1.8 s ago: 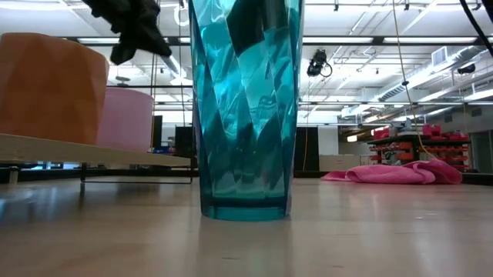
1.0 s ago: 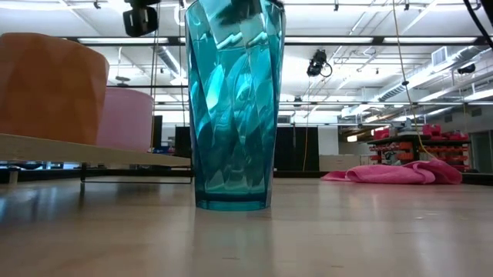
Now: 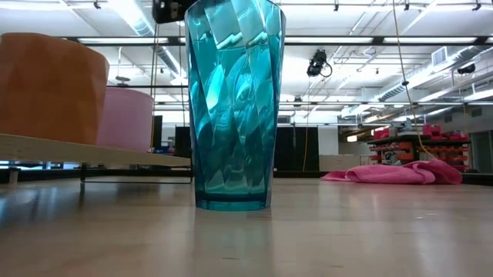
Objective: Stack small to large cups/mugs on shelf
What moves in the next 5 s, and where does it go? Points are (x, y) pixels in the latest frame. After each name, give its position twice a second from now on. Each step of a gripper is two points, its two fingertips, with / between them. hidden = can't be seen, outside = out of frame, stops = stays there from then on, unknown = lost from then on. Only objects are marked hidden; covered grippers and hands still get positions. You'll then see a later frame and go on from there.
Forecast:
teal faceted tumbler: (234, 103) (234, 103) (234, 102) (231, 98) (230, 94) hidden hidden hidden (5, 12) (2, 12) hidden
left gripper: outside outside (217, 40)/(200, 44) (216, 54)/(204, 55) (215, 66)/(208, 65) outside outside outside outside outside outside

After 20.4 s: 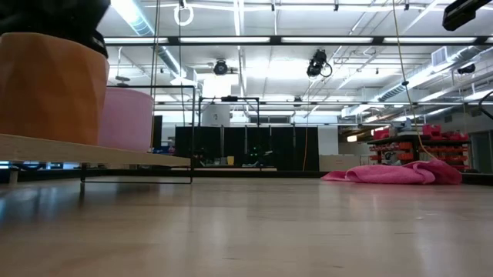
left gripper: (109, 2)/(54, 15) (125, 32)/(65, 49) (108, 54)/(49, 68) (84, 74)/(26, 84) (79, 80)/(22, 89) stops
right gripper: outside outside outside outside outside outside outside (382, 51)/(416, 88) (381, 49)/(409, 87) (379, 65)/(410, 94) (377, 71)/(410, 100)

